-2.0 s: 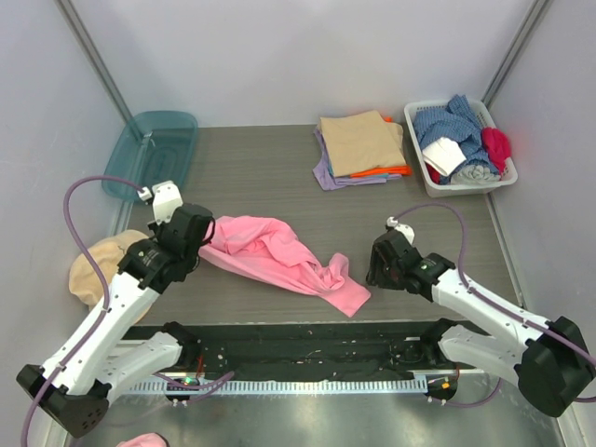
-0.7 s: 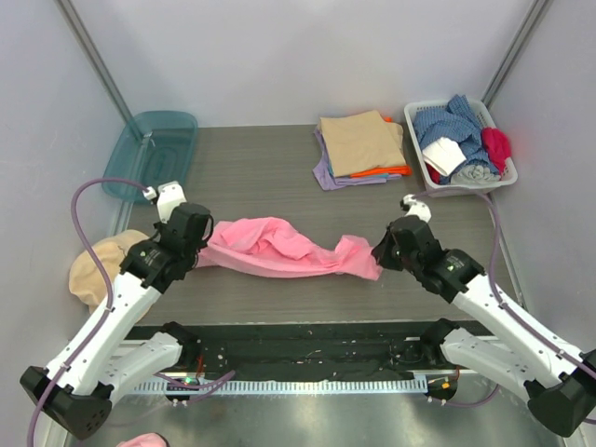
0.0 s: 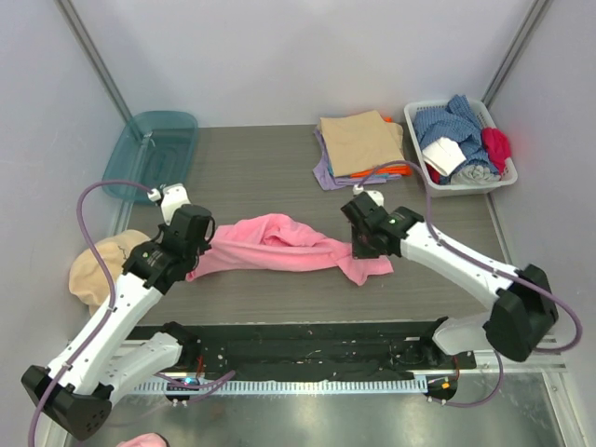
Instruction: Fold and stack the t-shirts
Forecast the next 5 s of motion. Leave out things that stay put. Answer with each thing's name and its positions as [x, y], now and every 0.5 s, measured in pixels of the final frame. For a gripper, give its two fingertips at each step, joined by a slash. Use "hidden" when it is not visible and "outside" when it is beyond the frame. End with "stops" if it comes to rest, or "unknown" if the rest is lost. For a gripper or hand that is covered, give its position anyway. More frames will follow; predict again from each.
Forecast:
robot's left gripper: [193, 237]/[193, 237] [194, 239]/[194, 238] [198, 239]/[199, 239] [201, 239]/[202, 239] [203, 240]/[203, 240] [203, 241]/[203, 240] [203, 241]/[204, 241] [202, 244]/[202, 244] [202, 249]/[202, 249] stops
robot's right gripper: [361, 253]/[361, 253] [340, 223]/[359, 221] [346, 221]/[371, 222] [357, 276]/[383, 282] [371, 280]/[396, 290] [372, 283]/[381, 286] [368, 260]/[368, 260] [334, 223]/[334, 223] [314, 216]/[340, 208] [340, 239]/[358, 239] [341, 235]/[359, 236]

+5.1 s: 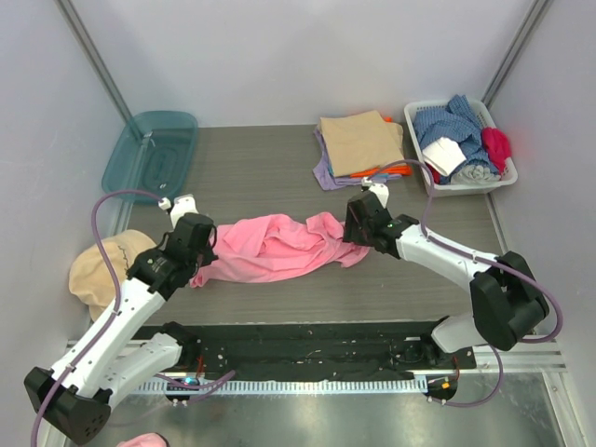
pink t-shirt: [277, 248] [279, 248] [281, 247] [281, 247] [281, 247] [281, 247] [289, 235] [296, 224] [305, 212] [314, 201] [323, 190]
robot's left gripper: [205, 249]/[205, 249] [204, 249]/[205, 249] [204, 249]/[204, 249] [203, 250]/[204, 250] [203, 251]/[203, 250] [203, 251]/[203, 251] [201, 247]/[201, 247] [186, 222]/[186, 222] [150, 177]/[150, 177] [118, 123]/[119, 122] [106, 119]/[106, 118]
robot's right gripper: [348, 235]/[366, 237] [370, 238]/[389, 244] [344, 217]/[363, 221] [332, 214]/[348, 218] [335, 219]/[350, 224] [338, 222]/[343, 224] [350, 218]/[350, 218] [423, 169]/[424, 169] [466, 142]/[467, 143] [511, 77]/[511, 78] [528, 71]/[528, 72]

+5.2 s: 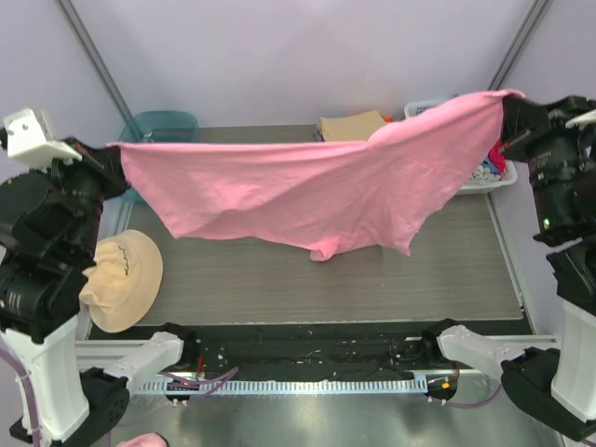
pink t-shirt: [326, 186] [324, 219] [308, 240] [327, 148] [321, 144] [295, 180] [331, 204] [350, 195] [333, 151] [345, 126] [361, 185]
robot's left gripper: [117, 143]/[117, 143] [120, 193]/[121, 193] [198, 155]/[198, 155] [144, 44]/[145, 44] [190, 183]/[191, 183] [127, 119]/[128, 118] [115, 145]/[115, 144] [97, 131]/[97, 131] [164, 100]/[164, 100] [163, 76]/[164, 75] [136, 112]/[136, 112]
robot's right gripper: [515, 95]/[515, 95] [533, 130]/[533, 130] [411, 120]/[411, 120] [467, 10]/[467, 10] [416, 160]/[416, 160] [488, 90]/[488, 90] [534, 100]/[534, 100] outside [478, 39]/[478, 39] [467, 42]/[467, 42] [538, 71]/[538, 71]

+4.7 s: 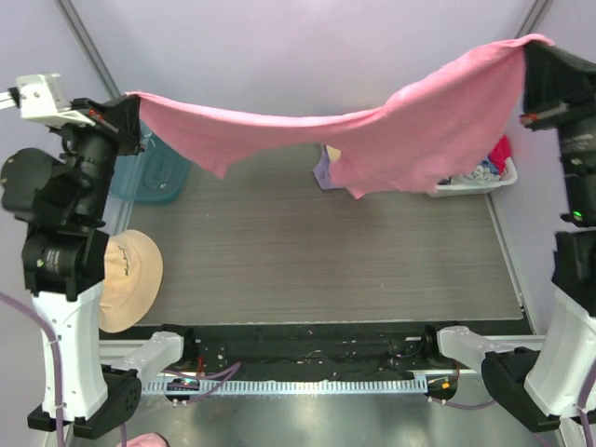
pink t-shirt: [377, 132] [349, 225] [331, 235] [343, 91] [324, 218] [317, 236] [317, 237] [312, 231] [284, 217] [285, 204] [317, 90]
robot's left gripper: [139, 93]/[140, 92] [140, 150]/[141, 150] [196, 116]/[196, 116] [159, 47]/[160, 47] [208, 194]/[208, 194] [202, 230]/[203, 230] [194, 239]/[194, 238] [167, 177]/[168, 177] [119, 178]/[119, 178] [190, 118]/[191, 117] [138, 43]/[139, 43]
robot's right gripper: [531, 37]/[531, 37] [522, 104]/[522, 104] [430, 70]/[430, 70] [461, 20]/[462, 20] [402, 178]/[402, 178] [387, 237]/[387, 237] [385, 269]/[385, 269] [407, 211]/[407, 211] [431, 172]/[431, 172] [387, 93]/[388, 94] [438, 18]/[438, 18]

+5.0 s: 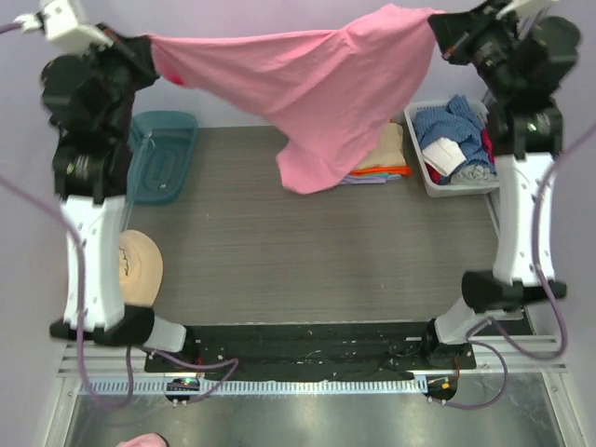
pink t-shirt: [317, 88] [314, 167] [311, 227] [311, 228] [287, 215] [309, 264] [303, 256] [307, 166] [298, 147] [300, 189] [303, 205]
robot's left gripper: [146, 37]/[147, 37] [186, 184]/[186, 184] [191, 243]/[191, 242] [182, 243]/[182, 243] [144, 180]/[144, 180] [127, 221]/[127, 221] [179, 203]/[180, 203] [188, 79]/[188, 79] [160, 119]/[161, 119] [208, 259]/[209, 259] [185, 264]/[186, 263]
robot's right gripper: [431, 17]/[432, 17] [395, 159]/[395, 159] [356, 249]/[356, 249] [368, 271]/[368, 271] [414, 188]/[414, 188] [479, 195]/[479, 195] [405, 188]/[405, 188] [419, 44]/[419, 44] [453, 90]/[453, 90] [370, 248]/[370, 248] [401, 257]/[401, 257]

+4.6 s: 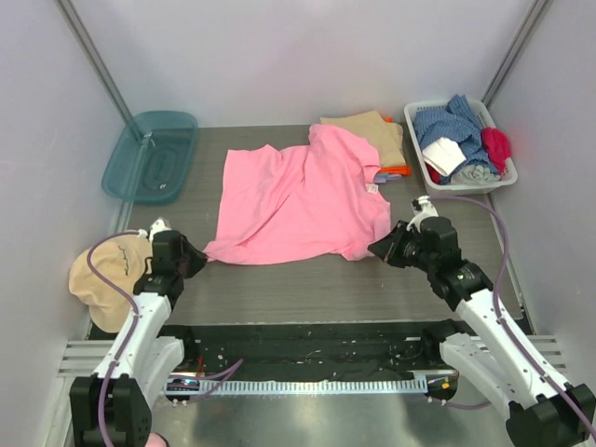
pink t-shirt: [304, 199] [303, 207] [302, 214] [302, 221] [302, 224] [302, 224] [302, 224] [303, 226] [304, 235] [303, 246] [302, 250]
robot's left gripper: [204, 256]/[204, 255] [183, 267]/[183, 266] [181, 270]/[182, 270] [179, 279]/[181, 275] [161, 271]/[177, 243] [198, 245]/[222, 230] [231, 248]/[260, 243] [243, 256]/[272, 254] [254, 271]/[282, 268] [247, 293]/[277, 289] [237, 276]/[272, 271]
robot's right gripper: [372, 247]/[372, 247] [412, 260]/[412, 260] [421, 284]/[422, 284] [416, 288]/[427, 298] [405, 249]/[426, 264] [358, 234]/[381, 241] [349, 252]/[373, 253] [351, 260]/[374, 262] [355, 279]/[379, 282] [366, 296]/[391, 300] [333, 246]/[360, 246]

